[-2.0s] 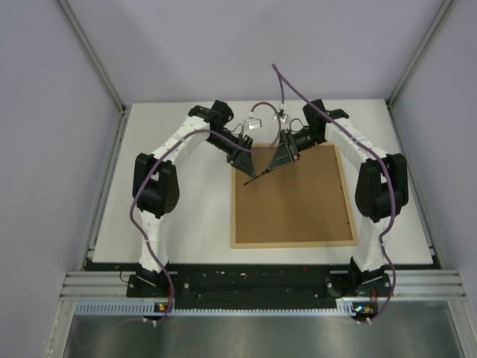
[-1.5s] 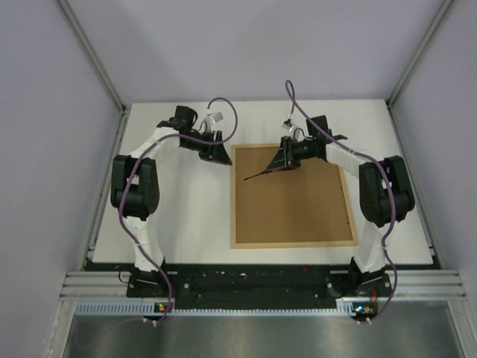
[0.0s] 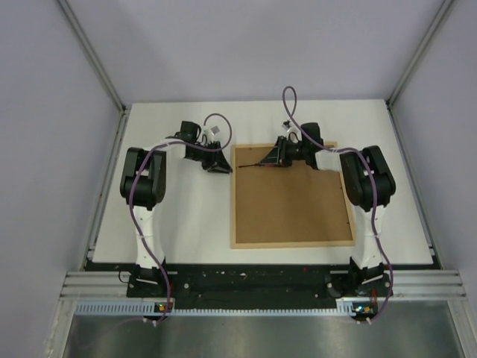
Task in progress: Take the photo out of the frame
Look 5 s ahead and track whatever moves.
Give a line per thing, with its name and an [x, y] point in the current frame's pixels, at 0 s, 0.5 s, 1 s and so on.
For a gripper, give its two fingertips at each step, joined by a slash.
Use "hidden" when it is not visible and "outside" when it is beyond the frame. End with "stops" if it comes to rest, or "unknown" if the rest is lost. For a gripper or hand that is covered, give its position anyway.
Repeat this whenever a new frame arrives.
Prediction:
red-handled screwdriver: [262, 164] [260, 166] [259, 167] [259, 167] [259, 167] [259, 166] [259, 166] [260, 165] [260, 163] [253, 155] [247, 152]
robot's right gripper: [261, 164]/[262, 164] [259, 166]/[261, 167] [258, 167]/[260, 168] [258, 165]/[260, 167] [258, 165]/[259, 166] [258, 165]/[259, 166] [258, 165]/[259, 166] [258, 164]/[260, 165] [259, 164]/[260, 165] [249, 150]/[252, 151] [239, 147]/[242, 147]

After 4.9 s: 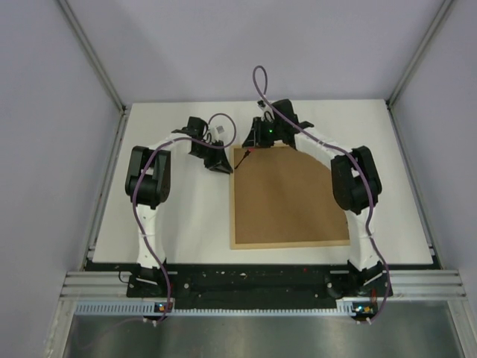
red-handled screwdriver: [247, 152] [241, 152] [268, 157] [282, 169] [283, 177] [284, 178] [285, 180] [286, 183] [288, 181] [299, 162] [310, 161]
robot's left gripper: [231, 172]/[233, 172] [231, 175]/[232, 175] [229, 168]/[234, 166] [228, 165]/[238, 166] [227, 170]/[237, 172] [232, 169]/[236, 170] [232, 169]/[237, 170] [231, 173]/[234, 172] [224, 146]/[233, 144] [235, 134]/[248, 145] [235, 142]/[245, 155]
robot's right gripper: [242, 148]/[245, 148] [231, 144]/[235, 144] [249, 155]/[251, 155] [277, 166]/[278, 166] [276, 167]/[277, 167] [276, 167]/[278, 167] [278, 172]/[280, 172] [278, 175]/[280, 176] [279, 173]/[281, 174] [290, 152]/[292, 151] [304, 147]/[306, 146]

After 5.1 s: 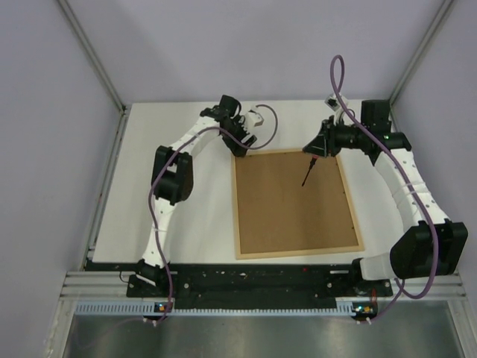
wooden picture frame with brown backing: [291, 201] [291, 201] [291, 201] [280, 188] [286, 186] [288, 186] [288, 186] [293, 190] [305, 186] [313, 182] [313, 181]
red-handled screwdriver: [313, 161] [313, 162] [312, 164] [312, 164] [313, 162] [330, 168] [341, 179] [343, 183] [335, 162] [338, 147] [355, 147]
robot's left gripper: [235, 142]/[244, 155] [239, 148]/[244, 157] [240, 152]/[242, 155] [207, 154]/[210, 154] [224, 182]/[224, 182] [217, 137]/[224, 137] [227, 150]/[234, 150] [227, 159]/[234, 160] [230, 179]/[237, 180] [239, 204]/[245, 206] [232, 171]/[238, 174]
robot's right gripper: [303, 150]/[306, 148] [304, 150]/[306, 148] [303, 151]/[305, 149] [302, 152]/[304, 150] [303, 150]/[305, 148] [322, 157]/[325, 157] [340, 168]/[342, 170] [338, 179]/[340, 181] [335, 157]/[338, 159] [306, 130]/[309, 131] [295, 134]/[298, 136]

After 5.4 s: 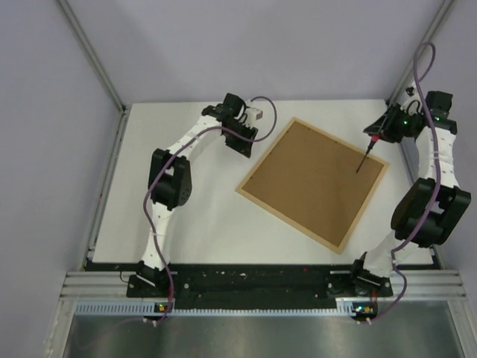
wooden picture frame with brown backing: [314, 180] [314, 180] [314, 180] [308, 182] [301, 184] [295, 186] [288, 182] [282, 178] [277, 176] stops
red-handled screwdriver: [370, 146] [376, 174] [376, 198] [375, 198] [374, 198] [371, 194] [354, 167] [338, 139] [314, 124] [293, 128] [289, 134]
robot's left gripper: [241, 151]/[249, 156] [247, 157]/[255, 163] [246, 164]/[254, 170] [236, 177]/[244, 183] [229, 182]/[238, 187] [224, 181]/[233, 185] [217, 183]/[227, 186] [213, 183]/[231, 188] [250, 124]/[263, 133] [280, 142]/[289, 147] [290, 145]/[290, 145]
robot's right gripper: [364, 131]/[367, 133] [386, 188]/[389, 190] [370, 189]/[373, 191] [335, 167]/[338, 168] [364, 159]/[367, 160] [364, 189]/[367, 191] [339, 169]/[342, 171] [337, 148]/[340, 149] [300, 103]/[302, 104] [284, 109]/[286, 111] [283, 110]/[284, 111]

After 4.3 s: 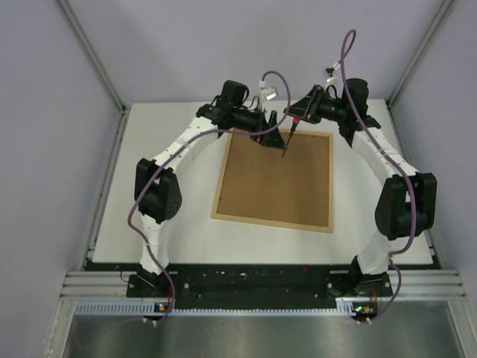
red-handled screwdriver: [294, 128] [293, 128] [285, 141] [278, 154] [279, 158] [278, 160] [278, 162] [278, 165] [278, 168] [266, 172] [257, 182]
robot's left gripper: [276, 140]/[285, 146] [286, 142]/[292, 145] [287, 148]/[287, 148] [270, 167]/[270, 167] [269, 171]/[269, 171] [268, 174]/[268, 174] [268, 175]/[268, 175] [268, 174]/[268, 177] [226, 157]/[233, 162] [209, 173]/[224, 176] [210, 174]/[226, 175]
robot's right gripper: [285, 112]/[286, 113] [283, 111]/[285, 112] [286, 111]/[289, 114] [299, 134]/[302, 130] [290, 156]/[292, 148] [279, 164]/[279, 159] [275, 164]/[275, 162] [277, 165]/[276, 163] [279, 168]/[280, 167] [269, 173]/[271, 174] [251, 182]/[253, 183]

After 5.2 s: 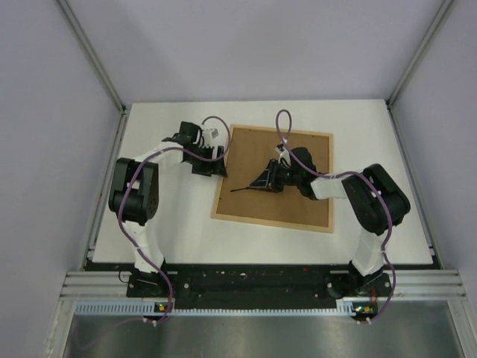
red-handled screwdriver: [254, 187] [247, 194] [244, 194] [240, 194] [238, 192] [236, 190] [233, 189] [236, 189] [250, 189] [262, 189] [263, 190]
robot's left gripper: [211, 175]/[227, 176] [211, 181]/[227, 183] [211, 185]/[228, 187] [211, 187]/[228, 188] [211, 187]/[228, 186] [211, 187]/[229, 186] [210, 186]/[228, 186] [209, 186]/[228, 185] [202, 187]/[221, 189] [196, 191]/[216, 198] [202, 194]/[212, 198]
robot's right gripper: [251, 186]/[253, 187] [244, 193]/[246, 194] [241, 193]/[244, 194] [239, 194]/[241, 195] [237, 195]/[239, 197] [235, 195]/[237, 197] [231, 188]/[233, 190] [230, 188]/[232, 189] [251, 187]/[253, 187] [261, 192]/[263, 191] [261, 191]/[263, 191]

